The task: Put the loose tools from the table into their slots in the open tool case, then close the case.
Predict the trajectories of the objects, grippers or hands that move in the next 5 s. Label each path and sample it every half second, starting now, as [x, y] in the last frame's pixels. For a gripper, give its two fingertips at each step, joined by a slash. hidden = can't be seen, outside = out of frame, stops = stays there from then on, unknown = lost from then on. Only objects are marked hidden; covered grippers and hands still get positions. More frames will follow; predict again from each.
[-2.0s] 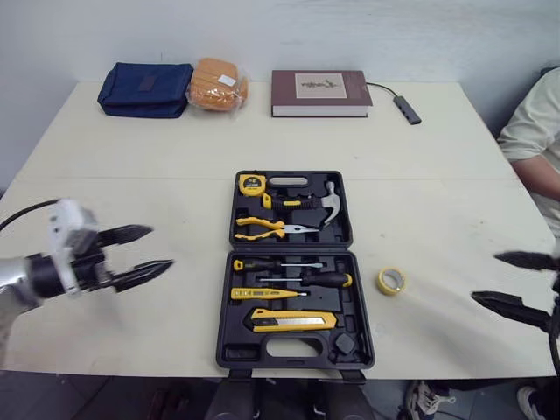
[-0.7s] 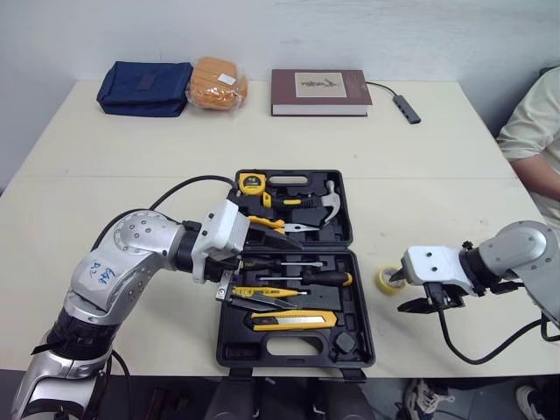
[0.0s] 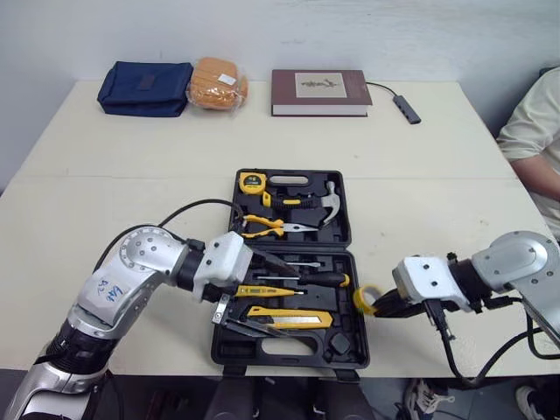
yellow tape roll: [367, 299] [348, 342] [343, 342] [344, 343] [344, 343] [344, 343] [344, 343] [345, 341] [347, 337] stops
left gripper: [300, 276]/[291, 337] [297, 297]/[282, 359] [299, 301]/[281, 363] [299, 300]/[282, 362] [299, 296]/[282, 358] [287, 287]/[272, 345] [231, 258]/[233, 297] [219, 245]/[224, 268] [235, 243]/[234, 253] [239, 235]/[237, 242] [239, 225]/[237, 232]
right gripper: [372, 305]/[374, 314] [353, 348]/[355, 357] [342, 343]/[345, 366] [333, 338]/[336, 373] [327, 342]/[328, 357] [334, 333]/[334, 339] [365, 276]/[365, 281] [369, 250]/[370, 255] [354, 246]/[355, 253] [348, 236]/[350, 243] [345, 224]/[346, 231]

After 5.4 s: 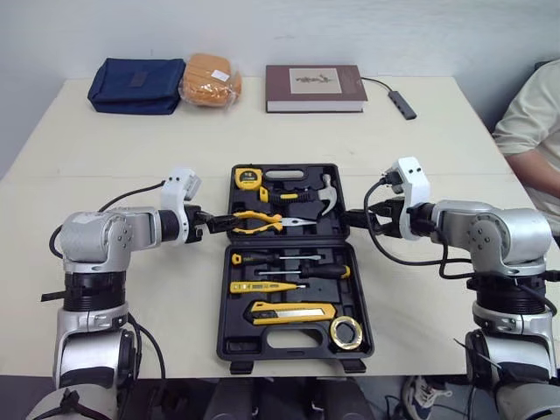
yellow tape roll: [347, 333] [347, 333] [353, 331] [355, 322] [349, 303] [343, 306] [337, 314] [333, 318] [333, 318] [333, 318] [355, 328]
black plastic tool case: [292, 262] [292, 262] [296, 264] [298, 255] [295, 231] [294, 233] [294, 242] [293, 248] [293, 248] [293, 248] [304, 259]
left gripper: [240, 218]/[238, 225] [243, 219]/[240, 226] [244, 222]/[242, 229] [244, 216]/[241, 224] [241, 198]/[239, 206] [202, 209]/[211, 224] [153, 228]/[178, 250] [152, 227]/[181, 253] [195, 213]/[211, 230] [232, 217]/[234, 224] [244, 237]/[242, 244]
right gripper: [342, 214]/[343, 221] [340, 218]/[341, 225] [338, 216]/[340, 223] [338, 208]/[340, 215] [339, 191]/[340, 198] [366, 206]/[361, 226] [399, 229]/[387, 265] [407, 234]/[389, 272] [385, 231]/[368, 252] [359, 230]/[357, 237] [357, 236]/[359, 242]

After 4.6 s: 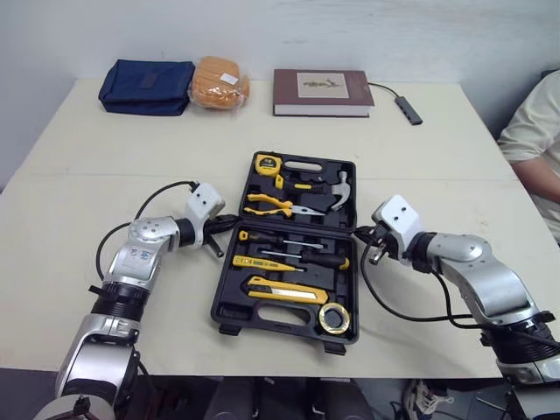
yellow tape roll: [333, 318] [361, 331] [357, 330] [355, 329] [354, 328] [352, 330] [350, 296] hidden hidden hidden hidden
black plastic tool case: [293, 248] [306, 262] [303, 262] [301, 261] [299, 260] [297, 261] [299, 221] [296, 242] [293, 280] [291, 296] [295, 293]
left gripper: [240, 218]/[238, 223] [245, 242]/[243, 249] [216, 220]/[233, 231] [236, 218]/[241, 226] [248, 217]/[247, 223] [247, 220]/[244, 227] [244, 188]/[241, 197] [210, 216]/[216, 230] [169, 261]/[185, 281] [186, 246]/[196, 259] [225, 217]/[226, 221]
right gripper: [354, 230]/[354, 234] [358, 238]/[360, 244] [375, 220]/[360, 236] [349, 219]/[344, 229] [333, 215]/[334, 222] [336, 214]/[337, 221] [343, 184]/[345, 192] [364, 219]/[365, 240] [389, 273]/[388, 309] [386, 332]/[386, 357] [373, 359]/[374, 365]

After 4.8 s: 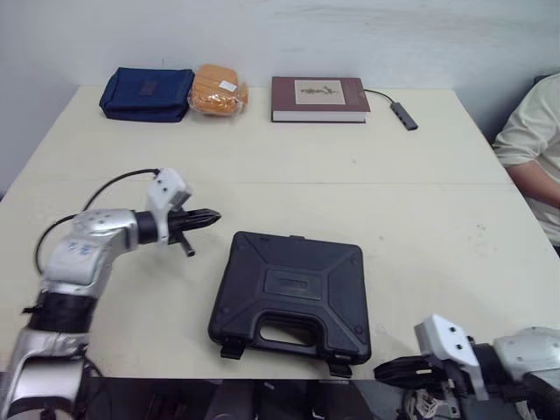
black plastic tool case: [291, 296] [300, 288] [309, 280] [316, 273] [316, 273] [315, 273] [309, 272] [304, 272] [303, 272] [307, 272] [314, 274]
left gripper: [220, 213]/[220, 217] [232, 222]/[233, 226] [245, 230]/[246, 235] [267, 239]/[268, 243] [327, 246]/[326, 250] [376, 251]/[373, 255] [376, 251]/[372, 255] [373, 251]/[370, 255] [371, 251]/[368, 255] [361, 246]/[358, 251] [361, 246]/[358, 250]
right gripper: [374, 370]/[374, 376] [373, 343]/[373, 348] [372, 315]/[372, 321] [372, 291]/[372, 296] [379, 279]/[379, 284] [385, 269]/[384, 273] [383, 266]/[383, 270] [378, 264]/[378, 268] [375, 263]/[375, 267] [392, 279]/[392, 284] [389, 274]/[389, 279]

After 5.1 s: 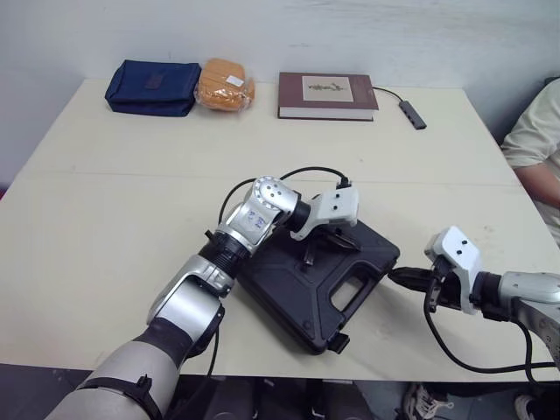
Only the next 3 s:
left gripper: [361, 246]/[359, 250] [368, 245]/[365, 250] [331, 266]/[328, 271] [315, 318]/[311, 323] [321, 325]/[316, 330] [321, 320]/[316, 324] [254, 266]/[253, 291]
right gripper: [388, 272]/[388, 276] [385, 271]/[385, 275] [388, 300]/[388, 305] [350, 344]/[350, 350] [338, 342]/[338, 348] [344, 339]/[344, 345] [417, 298]/[413, 330]

